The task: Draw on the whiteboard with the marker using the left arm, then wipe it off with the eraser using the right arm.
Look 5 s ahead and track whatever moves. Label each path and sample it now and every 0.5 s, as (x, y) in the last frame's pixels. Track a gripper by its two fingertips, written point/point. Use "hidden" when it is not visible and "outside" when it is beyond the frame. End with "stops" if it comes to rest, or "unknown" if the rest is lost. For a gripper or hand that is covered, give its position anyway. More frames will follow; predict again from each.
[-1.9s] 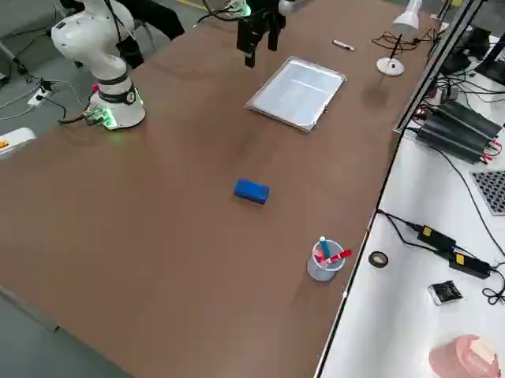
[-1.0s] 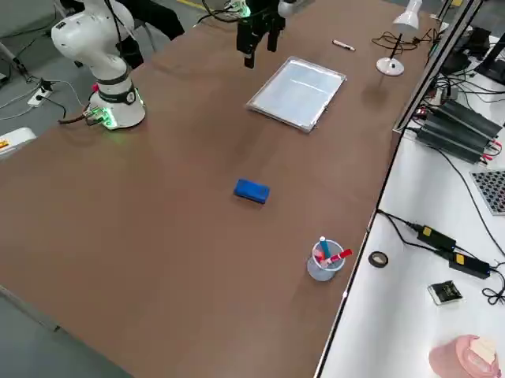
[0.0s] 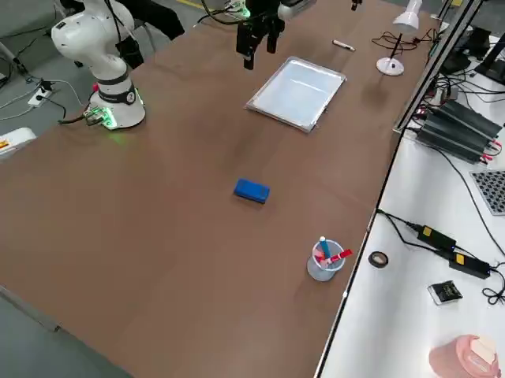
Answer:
white marker: (343, 45) (343, 45) (343, 45) (343, 45) (343, 45) (343, 45) (343, 45) (343, 45) (346, 42) (350, 37) (340, 32)
robot's left gripper: (353, 10)/(359, 4) (343, 27)/(350, 21) (340, 36)/(345, 31) (340, 42)/(344, 38) (340, 43)/(344, 40) (340, 44)/(343, 42) (341, 44)/(342, 43) (341, 44)/(342, 43) (342, 43)/(343, 42) (348, 35)/(349, 34) (340, 29)/(340, 29)

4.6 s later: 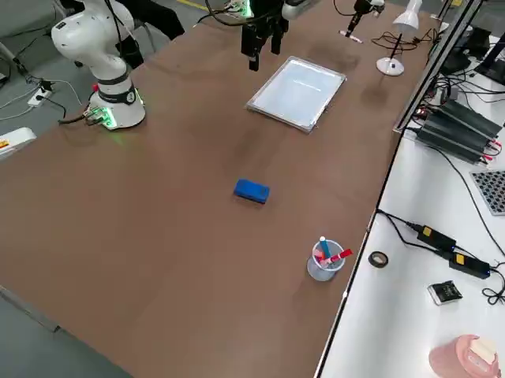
white marker: (351, 36) (338, 31) (324, 27) (309, 35) (302, 47) (297, 56) (294, 62) (292, 68) (291, 72) stops
robot's left gripper: (348, 34)/(348, 33) (338, 27)/(337, 27) (324, 22)/(322, 22) (312, 30)/(309, 30) (305, 43)/(302, 42) (298, 55)/(295, 54) (297, 65)/(294, 64) (296, 68)/(293, 66) (295, 71)/(292, 70) (296, 73)/(292, 72) (298, 74)/(295, 73)

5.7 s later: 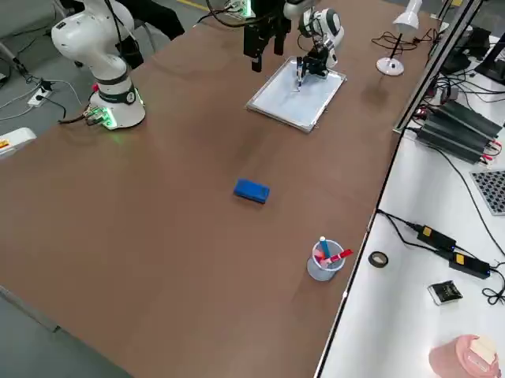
white marker: (299, 73) (299, 71) (298, 70) (300, 69) (303, 69) (311, 60) (319, 51) (327, 38) (337, 20) (345, 16) (349, 22)
robot's left gripper: (303, 74)/(300, 72) (303, 73)/(300, 72) (302, 71)/(299, 70) (303, 70)/(300, 69) (307, 71)/(304, 69) (312, 67)/(309, 66) (322, 54)/(319, 52) (328, 36)/(325, 35) (335, 17)/(334, 16) (343, 11)/(344, 10) (351, 16)/(353, 15)
robot's right gripper: (257, 70)/(277, 54) (257, 70)/(277, 55) (257, 70)/(277, 55) (258, 70)/(278, 55) (259, 70)/(279, 55) (259, 71)/(279, 55) (258, 76)/(277, 59) (260, 102)/(274, 83) (272, 132)/(283, 112) (266, 159)/(275, 139) (256, 169)/(266, 150)

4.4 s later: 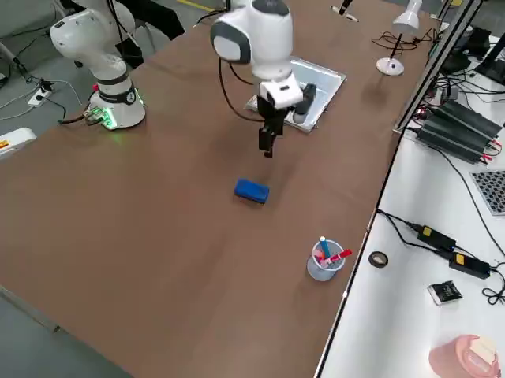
white marker: (345, 14) (348, 21) (351, 28) (347, 33) (344, 39) (340, 44) stops
robot's left gripper: (342, 12)/(342, 10) (351, 14)/(352, 13) (348, 26)/(349, 25) (340, 35)/(341, 34) (339, 40)/(340, 39) (337, 43)/(338, 42) (336, 44)/(338, 42) (335, 45)/(338, 42) (338, 44)/(342, 39) (355, 29)/(360, 22) (372, 2)/outside
robot's right gripper: (269, 155)/(279, 135) (257, 168)/(266, 148) (256, 177)/(266, 158) (256, 190)/(265, 170) (254, 196)/(263, 176) (250, 201)/(259, 181) (252, 199)/(260, 179) (254, 199)/(261, 180) (254, 200)/(262, 180) (255, 202)/(262, 183) (256, 202)/(261, 188)

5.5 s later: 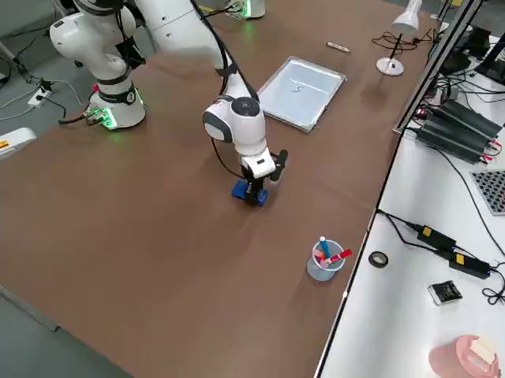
blue eraser: (249, 193) (262, 174) (275, 155) (287, 134) (299, 108) (305, 92) (303, 90) (301, 87) (295, 93) stops
robot's right gripper: (256, 201)/(261, 189) (259, 196)/(265, 185) (272, 174)/(278, 164) (292, 142)/(300, 133) (304, 112)/(312, 104) (311, 92)/(319, 84) (307, 92)/(314, 83) (304, 95)/(310, 87) (299, 98)/(304, 90) stops

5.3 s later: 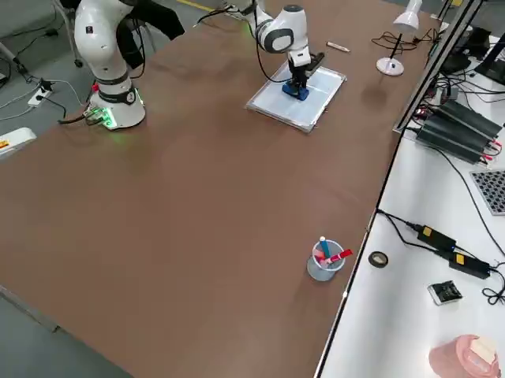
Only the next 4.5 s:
blue eraser: (295, 91) (298, 85) (300, 80) (301, 80) (303, 77) (302, 78) (297, 90) (296, 90) (294, 93) (292, 96)
robot's right gripper: (299, 97)/(305, 90) (301, 90)/(307, 83) (303, 86)/(310, 79) (304, 86)/(311, 80) (305, 86)/(313, 80) (304, 85)/(310, 79) (300, 98)/(305, 91) (299, 97)/(304, 90) (296, 101)/(301, 94) (296, 103)/(301, 96)

